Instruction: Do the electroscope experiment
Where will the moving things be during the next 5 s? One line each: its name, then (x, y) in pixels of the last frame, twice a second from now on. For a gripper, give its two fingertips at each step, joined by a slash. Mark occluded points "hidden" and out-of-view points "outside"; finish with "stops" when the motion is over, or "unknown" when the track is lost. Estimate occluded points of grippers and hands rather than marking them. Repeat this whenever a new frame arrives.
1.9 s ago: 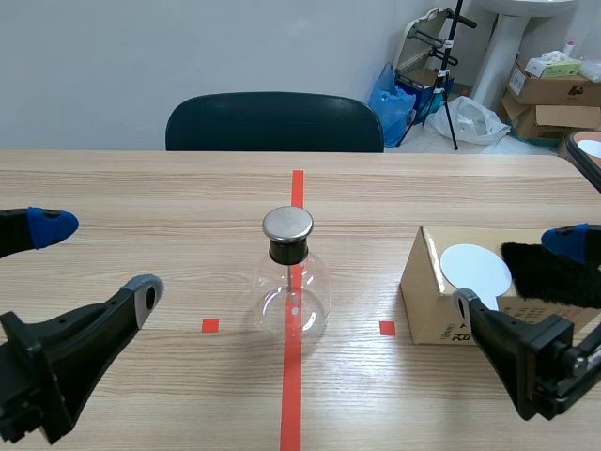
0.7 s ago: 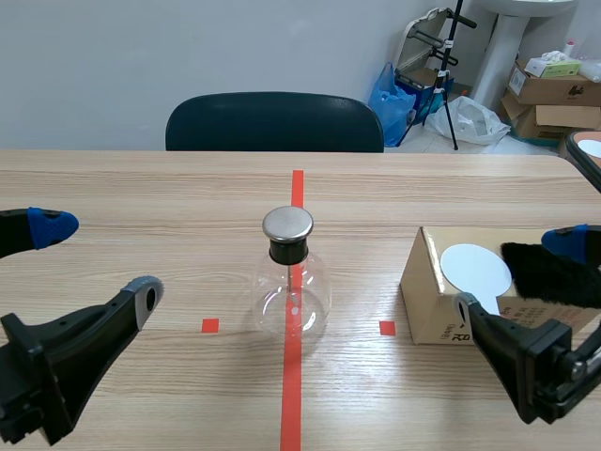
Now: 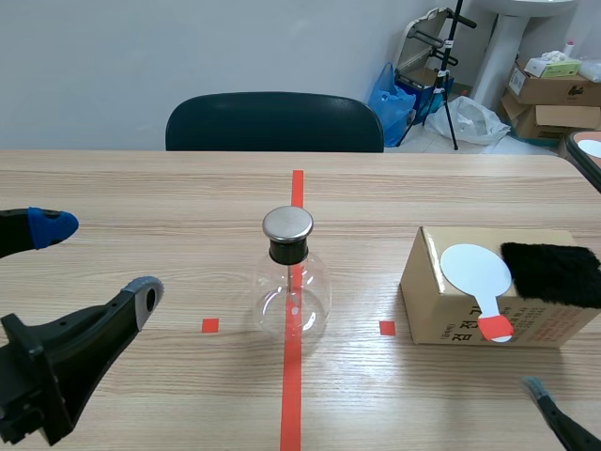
robot's right gripper: (532, 391)/outside (584, 376)/outside outside/(585, 351) (510, 409)/(552, 317) (462, 388)/(493, 304) (466, 365)/(500, 287) (467, 361)/(501, 287) (467, 360)/(500, 285) (472, 359)/(506, 285) (473, 356)/(503, 289) (483, 336)/(493, 313)

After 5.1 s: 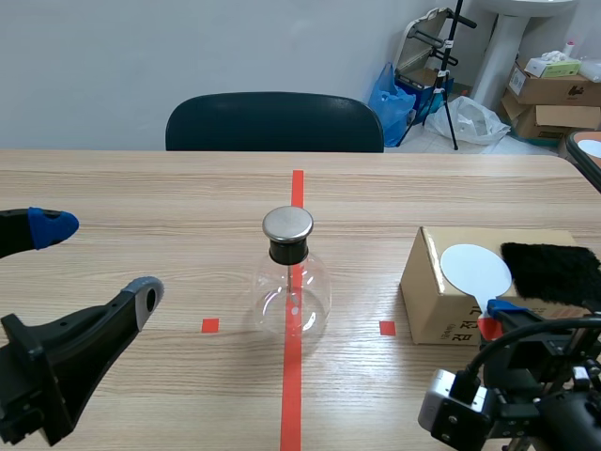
robot's right gripper: (485, 333)/(492, 316) (488, 322)/(489, 321) (488, 322)/(489, 321) (488, 322)/(489, 321) (488, 322)/(489, 321) (488, 322)/(489, 321) (488, 322)/(489, 321) (488, 322)/(488, 321) (488, 322)/(488, 321) (488, 322)/(488, 321) (501, 316)/(502, 315)

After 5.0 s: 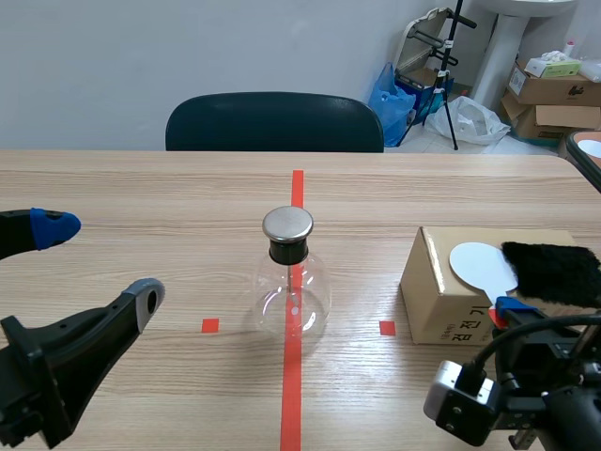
white paddle with red-taped handle: (488, 281) (482, 218) (426, 191) (395, 202) (396, 211) (401, 207) stops
robot's left gripper: (84, 229)/(159, 284) (144, 288)/(144, 288) (169, 306)/(169, 306) (232, 317)/(232, 317) (239, 312)/(239, 312) stops
robot's right gripper: (501, 316)/(502, 315) (487, 249)/(488, 248) (432, 224)/(432, 223) (399, 235)/(399, 233) stops

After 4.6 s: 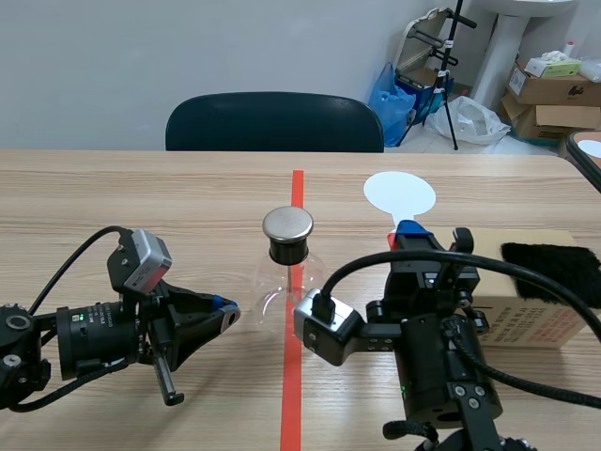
white paddle with red-taped handle: (401, 207) (401, 207) (400, 207) (400, 207) (387, 208) (332, 214) (314, 219) (296, 224) (309, 220) (368, 211) (418, 208)
robot's right gripper: (403, 237)/(403, 236) (402, 237)/(403, 236) (402, 237)/(403, 236) (402, 237)/(403, 236) (399, 237)/(399, 236) (332, 248)/(332, 246) (308, 256)/(308, 255) (308, 256)/(308, 255) (309, 256)/(309, 255) (380, 238)/(380, 237) (427, 238)/(427, 237)

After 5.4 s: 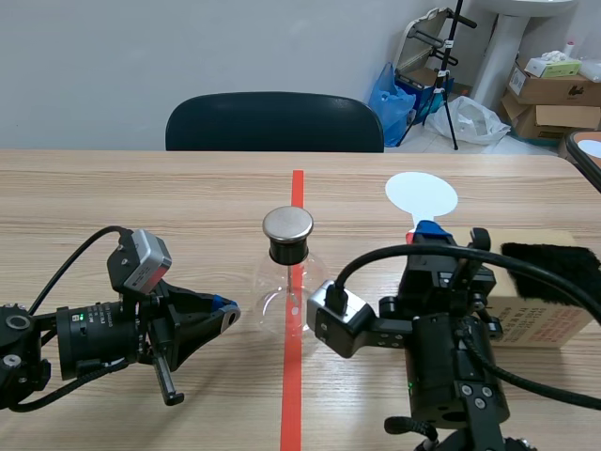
white paddle with red-taped handle: (422, 208) (336, 212) (285, 227) (285, 227) (285, 227) (338, 212) (413, 207) (422, 208) stops
robot's right gripper: (422, 237)/(422, 236) (347, 244)/(347, 243) (302, 259)/(302, 258) (302, 259)/(302, 258) (302, 259)/(302, 258) (348, 244)/(348, 242) (414, 237)/(414, 236) (422, 237)/(423, 236) stops

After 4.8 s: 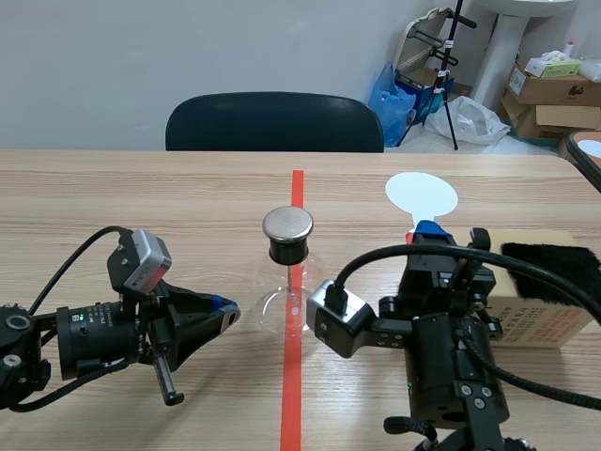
white paddle with red-taped handle: (422, 208) (422, 208) (422, 208) (422, 208) (422, 208) (439, 206) (468, 204) (497, 202) (551, 205) (590, 229) (588, 268)
robot's left gripper: (239, 312)/(239, 312) (239, 312)/(239, 312) (239, 312)/(239, 312) (239, 312)/(239, 312) (239, 312)/(239, 312) (239, 312)/(239, 312) (239, 312)/(239, 312) (239, 312)/(239, 312) (213, 313)/(213, 313) (98, 286)/(98, 286) (40, 313)/(40, 313)
robot's right gripper: (422, 237)/(423, 236) (422, 237)/(423, 236) (422, 237)/(423, 236) (422, 237)/(423, 236) (422, 237)/(423, 236) (422, 237)/(423, 236) (414, 237)/(414, 236) (489, 230)/(490, 229) (551, 270)/(552, 269) outside outside

